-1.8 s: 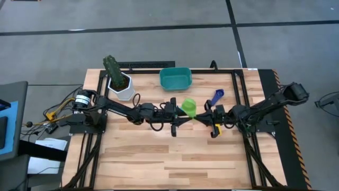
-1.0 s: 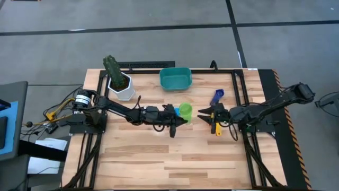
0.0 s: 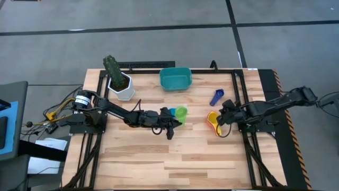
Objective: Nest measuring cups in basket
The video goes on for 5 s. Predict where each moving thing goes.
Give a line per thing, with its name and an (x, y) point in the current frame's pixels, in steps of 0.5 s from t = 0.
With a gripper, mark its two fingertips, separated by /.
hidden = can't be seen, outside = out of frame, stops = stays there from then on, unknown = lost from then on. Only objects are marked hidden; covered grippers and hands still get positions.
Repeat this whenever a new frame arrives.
green measuring cup: (181, 114) (183, 120) (185, 126) (188, 130) (192, 133) (197, 131) (198, 129) stops
yellow measuring cup: (214, 121) (210, 125) (206, 129) (203, 131) (201, 129) stops
orange measuring cup: (213, 123) (209, 127) (205, 131) (202, 132) stops
robot's left gripper: (182, 123)/(182, 123) (181, 128)/(181, 128) (186, 135)/(186, 135) (188, 139)/(188, 139) (190, 142)/(190, 142) (193, 138)/(193, 138) (195, 135)/(195, 135) (195, 135)/(195, 135) (194, 135)/(195, 136) (194, 136)/(196, 137) (188, 129)/(189, 130)
robot's right gripper: (219, 111)/(219, 110) (210, 120)/(210, 120) (213, 128)/(213, 127) (208, 137)/(208, 137) (205, 137)/(205, 136) (211, 135)/(211, 134) (213, 134)/(213, 133) (212, 133)/(212, 132) (212, 133)/(212, 132) (212, 133)/(212, 132) (213, 136)/(213, 135)

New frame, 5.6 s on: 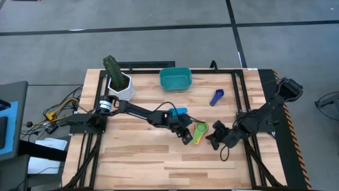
light blue measuring cup: (175, 112) (175, 112) (175, 112) (175, 112) (175, 112) (175, 112) (175, 113) (174, 114) (173, 116) (171, 119) (166, 123)
robot's left gripper: (191, 133)/(191, 133) (194, 135)/(194, 135) (198, 138)/(198, 138) (194, 132)/(194, 132) (180, 127)/(180, 127) (166, 116)/(167, 117) (168, 108)/(171, 111) (169, 111)/(169, 112) (170, 113)/(170, 113) (169, 111)/(169, 112) (164, 115)/(164, 115)
robot's right gripper: (206, 138)/(206, 138) (200, 138)/(200, 138) (200, 138)/(200, 138) (200, 139)/(200, 139) (200, 139)/(200, 139) (199, 139)/(200, 139) (200, 141)/(201, 140) (201, 141)/(201, 140) (200, 135)/(200, 135) (196, 115)/(196, 115) (194, 112)/(195, 110)

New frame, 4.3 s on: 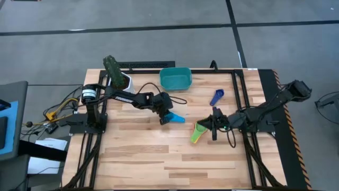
light blue measuring cup: (173, 117) (168, 122) (166, 126) (166, 130) (166, 130) (166, 129) (167, 127) (168, 125) (168, 123) (169, 121) (170, 109)
robot's left gripper: (170, 113)/(170, 113) (165, 109)/(165, 109) (166, 121)/(166, 121) (169, 121)/(169, 121) (169, 121)/(169, 121) (168, 120)/(168, 120) (169, 116)/(169, 117) (169, 115)/(169, 115) (168, 113)/(168, 114) (170, 113)/(169, 113) (164, 98)/(165, 103)
robot's right gripper: (197, 123)/(197, 122) (195, 112)/(195, 111) (191, 116)/(192, 114) (177, 129)/(178, 126) (171, 131)/(171, 128) (169, 129)/(169, 127) (169, 127)/(170, 125) (169, 125)/(170, 122) (170, 122)/(170, 120) (170, 123)/(170, 122) (170, 114)/(170, 114)

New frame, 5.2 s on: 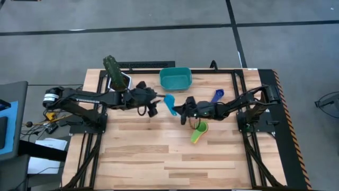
light blue measuring cup: (170, 103) (177, 95) (178, 96) (178, 97) (177, 100) (177, 99) (176, 101) (172, 105) (169, 108) (169, 108) (169, 105)
robot's left gripper: (158, 93)/(161, 100) (162, 95)/(163, 99) (174, 100)/(174, 103) (174, 100)/(175, 103) (178, 103)/(178, 106) (178, 104)/(178, 105) (178, 108)/(178, 108) (175, 109)/(175, 109) (169, 115)/(169, 115) stops
robot's right gripper: (172, 108)/(172, 108) (179, 101)/(179, 101) (179, 102)/(179, 102) (179, 102)/(179, 102) (178, 106)/(178, 105) (179, 104)/(179, 104) (178, 106)/(178, 104) (180, 105)/(180, 101) (175, 103)/(176, 99) stops

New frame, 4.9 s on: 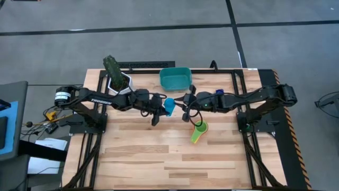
light blue measuring cup: (169, 106) (170, 104) (170, 102) (171, 101) (171, 101) (172, 102) (173, 102) (178, 110) (191, 125) (196, 129) (200, 130)
robot's left gripper: (170, 113)/(170, 113) (172, 111)/(172, 111) (172, 110)/(172, 110) (173, 110)/(173, 110) (173, 109)/(173, 109) (172, 108)/(172, 108) (172, 109)/(172, 109) (175, 116)/(175, 116) (188, 131)/(188, 131) (196, 135)/(196, 135) (198, 136)/(198, 136)
robot's right gripper: (173, 103)/(174, 99) (174, 99)/(174, 96) (173, 96)/(174, 94) (174, 96)/(175, 93) (174, 94)/(174, 94) (176, 95)/(177, 95) (178, 99)/(179, 99) (188, 93)/(190, 89) (197, 95)/(198, 91) (199, 98)/(201, 94) (201, 98)/(202, 95)

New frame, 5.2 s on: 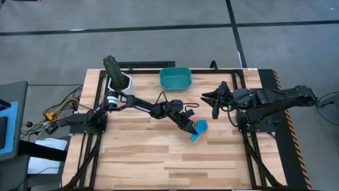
robot's left gripper: (198, 135)/(198, 135) (196, 136)/(197, 136) (194, 138)/(194, 139) (189, 133)/(190, 134) (188, 130)/(188, 132) (190, 133)/(189, 135) (191, 133)/(191, 134) (192, 134)/(192, 135) (191, 134)/(191, 135) (189, 126)/(189, 127) (189, 128)/(189, 130)
robot's right gripper: (201, 98)/(202, 95) (201, 99)/(202, 95) (201, 99)/(203, 96) (202, 100)/(204, 96) (213, 126)/(215, 123) (205, 142)/(207, 139) (201, 142)/(202, 141) (199, 142)/(200, 141) (197, 140)/(198, 139) stops

